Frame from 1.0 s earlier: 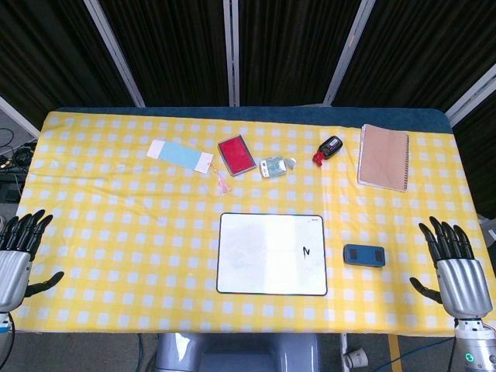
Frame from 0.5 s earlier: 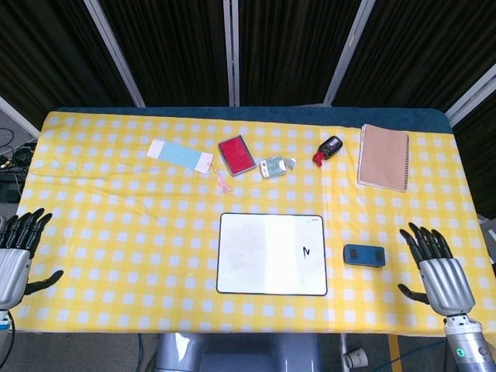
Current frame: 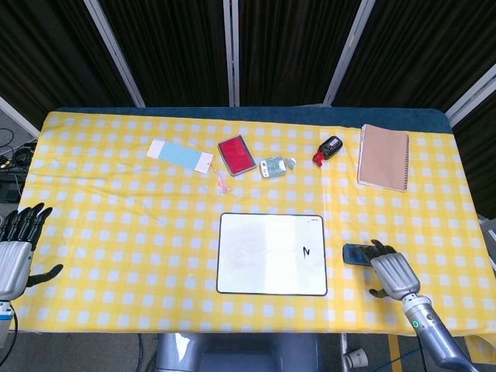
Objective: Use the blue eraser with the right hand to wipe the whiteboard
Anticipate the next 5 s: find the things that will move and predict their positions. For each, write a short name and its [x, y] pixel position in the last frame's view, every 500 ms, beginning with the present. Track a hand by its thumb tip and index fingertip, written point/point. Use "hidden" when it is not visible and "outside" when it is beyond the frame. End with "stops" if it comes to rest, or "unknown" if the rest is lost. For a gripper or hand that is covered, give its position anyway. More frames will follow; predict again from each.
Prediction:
blue eraser: [363, 255] [362, 257] [359, 256] [341, 253] [310, 244] [300, 248] [303, 261] [312, 249] [318, 248] [315, 263] [323, 243]
right robot hand: [370, 291]/[359, 248] [360, 275]/[350, 234] [356, 272]/[347, 239] [337, 264]/[329, 239] [308, 256]/[295, 232] [298, 260]/[284, 237] [302, 273]/[287, 250] [311, 262]/[295, 239] [317, 261]/[301, 238] [315, 275]/[296, 254] [322, 257]/[305, 233]

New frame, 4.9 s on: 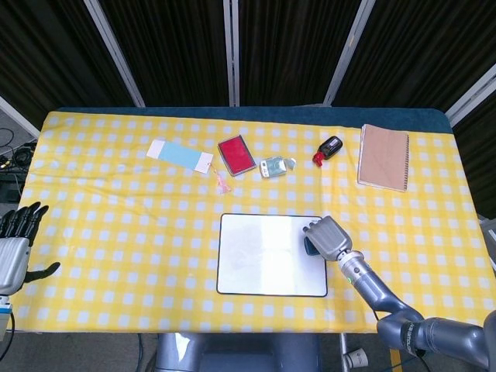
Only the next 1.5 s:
blue eraser: [322, 242] [326, 250] [332, 259] [362, 238]
right robot hand: [322, 255]/[305, 232] [325, 263]/[307, 240] [331, 271]/[314, 249] [359, 250]/[346, 224]

